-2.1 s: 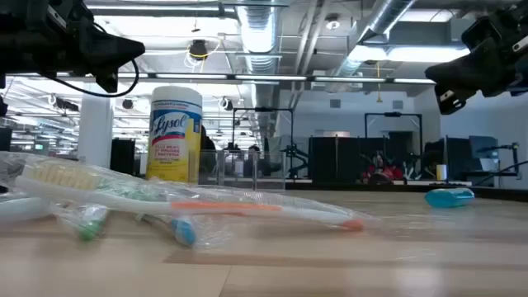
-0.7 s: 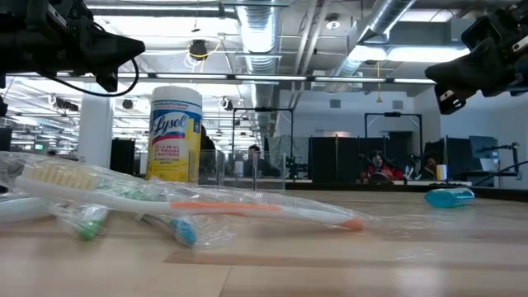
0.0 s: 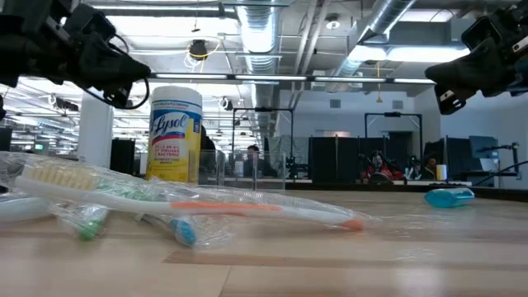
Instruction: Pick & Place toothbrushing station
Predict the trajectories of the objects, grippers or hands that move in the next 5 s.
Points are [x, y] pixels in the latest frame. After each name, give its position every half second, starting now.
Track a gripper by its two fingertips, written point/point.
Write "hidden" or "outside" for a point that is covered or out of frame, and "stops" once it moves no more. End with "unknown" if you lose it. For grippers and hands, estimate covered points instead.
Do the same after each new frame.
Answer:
wrapped blue and white toothbrush: [224, 195] [224, 195] [224, 195] [224, 195] [224, 195] [224, 195] [224, 195] [224, 195] [242, 152] [272, 82] [301, 44]
robot's left gripper: [150, 76]/[150, 75] [169, 118]/[168, 117] [179, 130]/[177, 130] [184, 153]/[170, 156] [177, 170]/[155, 175] [171, 187]/[151, 193] [174, 191]/[158, 196] [168, 194]/[165, 195] [203, 165]/[202, 166] [254, 93]/[255, 93] [291, 69]/[292, 68]
robot's right gripper: [425, 75]/[425, 75] [425, 76]/[425, 76] [425, 76]/[425, 76] [425, 77]/[425, 77] [425, 77]/[425, 77] [425, 76]/[425, 76] [425, 76]/[425, 76] [425, 76]/[425, 76] [425, 75]/[425, 75] [420, 66]/[420, 66] [414, 36]/[414, 36]

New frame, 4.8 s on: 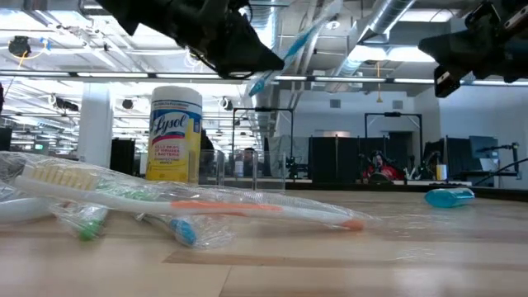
wrapped blue and white toothbrush: [297, 46] [306, 41] [312, 38] [312, 38] [312, 38] [312, 38] [312, 37] [311, 44] [310, 60] [303, 76] [292, 93]
robot's left gripper: [281, 70]/[282, 69] [303, 61]/[304, 60] [306, 57]/[307, 56] [306, 57]/[307, 56] [306, 57]/[307, 55] [306, 57]/[307, 55] [306, 57]/[307, 55] [300, 55]/[303, 51] [293, 63]/[296, 59] [289, 78]/[291, 75] [288, 80]/[290, 77]
robot's right gripper: [418, 45]/[418, 45] [400, 35]/[400, 35] [360, 35]/[360, 35] [344, 19]/[338, 32] [324, 15]/[320, 30] [320, 20]/[318, 27] [321, 13]/[320, 17] [320, 17]/[320, 18] [315, 41]/[315, 41] [302, 62]/[302, 62] [279, 84]/[279, 84]

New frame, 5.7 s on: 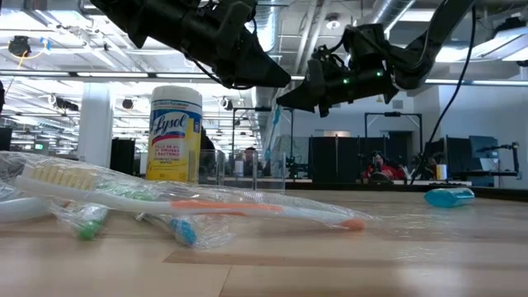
wrapped blue and white toothbrush: [276, 117] [276, 123] [276, 130] [277, 137] [280, 144] [281, 149] stops
robot's right gripper: [277, 102]/[277, 102] [279, 107]/[279, 107] [279, 109]/[279, 110] [277, 109]/[278, 110] [277, 109]/[279, 112] [279, 112]/[284, 117] [276, 99]/[280, 104] [292, 83]/[294, 88] [330, 91]/[330, 96] [366, 110]/[364, 115] [393, 140]/[390, 144]

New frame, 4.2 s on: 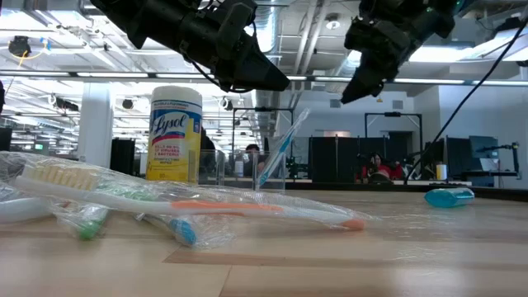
small teal mouthwash bottle: [450, 197] [450, 197] [450, 197] [450, 197] [450, 197] [450, 197] [450, 197] [450, 197] [445, 198] [439, 199] [434, 201]
robot's right gripper: [344, 97]/[342, 102] [377, 122]/[374, 127] [400, 142]/[396, 146] [426, 149]/[419, 151] [426, 151]/[419, 152] [439, 180]/[431, 179] [469, 172]/[458, 172] [476, 193]/[462, 190] [479, 205]/[465, 202] [466, 201]/[450, 198] [468, 203]/[450, 201]

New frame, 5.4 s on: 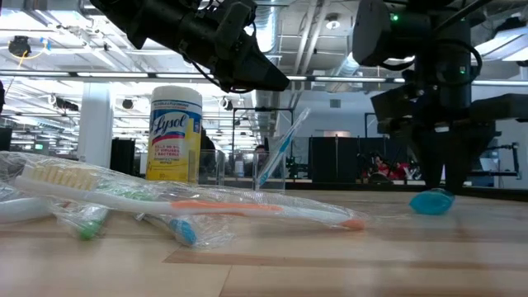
small teal mouthwash bottle: [432, 202] [440, 204] [442, 205] [442, 205] [443, 205] [443, 205] [443, 205] [443, 205] [443, 205] [443, 205] [449, 205]
robot's right gripper: [449, 195]/[432, 192] [460, 211]/[441, 207] [440, 198]/[424, 195] [454, 197]/[437, 194] [431, 159]/[427, 161] [417, 150]/[426, 155] [438, 177]/[453, 180] [424, 148]/[444, 161] [417, 178]/[438, 190] [414, 183]/[435, 195] [412, 192]/[433, 203]

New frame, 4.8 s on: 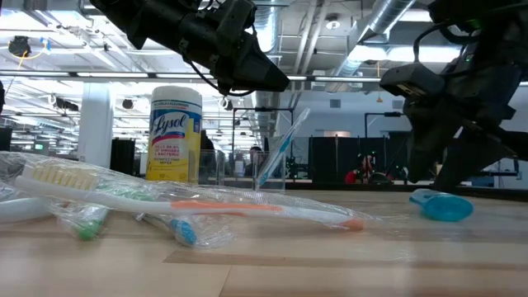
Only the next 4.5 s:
small teal mouthwash bottle: [442, 205] [460, 205] [460, 205] [460, 205] [417, 166] [354, 95] [323, 49] [316, 39] [311, 40] [306, 40]
robot's left gripper: [284, 88]/[287, 84] [284, 88]/[287, 84] [284, 88]/[287, 84] [284, 88]/[287, 84] [284, 88]/[287, 84] [290, 77]/[293, 72] [301, 43]/[304, 35] [300, 40]/[303, 32] [298, 41]/[304, 27] [305, 53]/[311, 42]
robot's right gripper: [410, 184]/[431, 195] [400, 207]/[421, 217] [398, 208]/[415, 215] [405, 207]/[415, 211] [374, 176]/[382, 181] [326, 64]/[331, 71] [306, 30]/[310, 36] [301, 16]/[305, 22] [295, 16]/[299, 22] [293, 16]/[297, 22]

